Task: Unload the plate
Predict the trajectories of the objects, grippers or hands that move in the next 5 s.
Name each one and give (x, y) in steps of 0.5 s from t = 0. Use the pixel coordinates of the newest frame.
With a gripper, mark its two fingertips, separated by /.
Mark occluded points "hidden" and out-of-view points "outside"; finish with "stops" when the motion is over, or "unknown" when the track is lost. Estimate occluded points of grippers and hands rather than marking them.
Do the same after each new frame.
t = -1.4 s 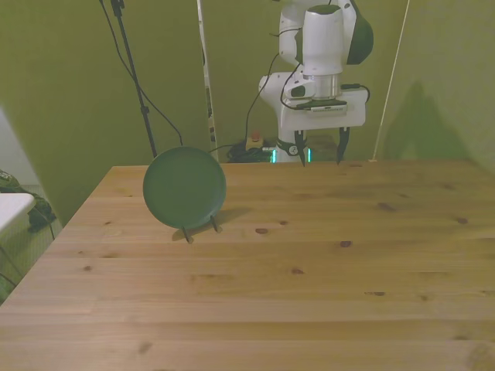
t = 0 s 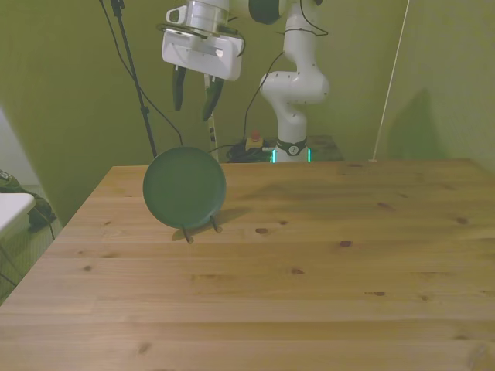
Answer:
green plate: (184, 188) (184, 188) (184, 188) (184, 188) (184, 188) (184, 188) (185, 187) (184, 183) (169, 164) (174, 207) (187, 242)
robot gripper: (177, 111)/(204, 121) (167, 120)/(193, 133) (161, 135)/(186, 151) (164, 151)/(186, 166) (166, 151)/(186, 166) (164, 156)/(175, 165) (166, 159)/(171, 164) (163, 156)/(167, 159) (149, 135)/(153, 138) (153, 173)/(157, 176) (163, 207)/(167, 211)

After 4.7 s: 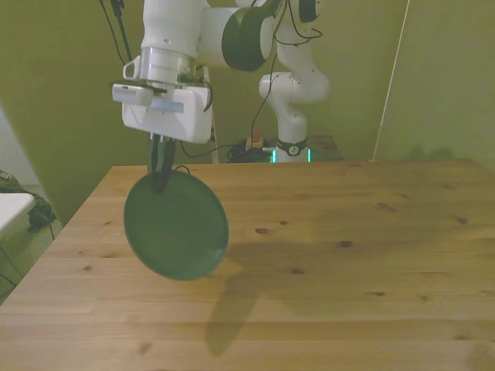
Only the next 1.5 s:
green plate: (176, 225) (195, 254) (213, 283) (227, 307)
robot gripper: (155, 189)/(159, 192) (168, 220)/(172, 223) (182, 252)/(186, 255) (193, 277)/(197, 281)

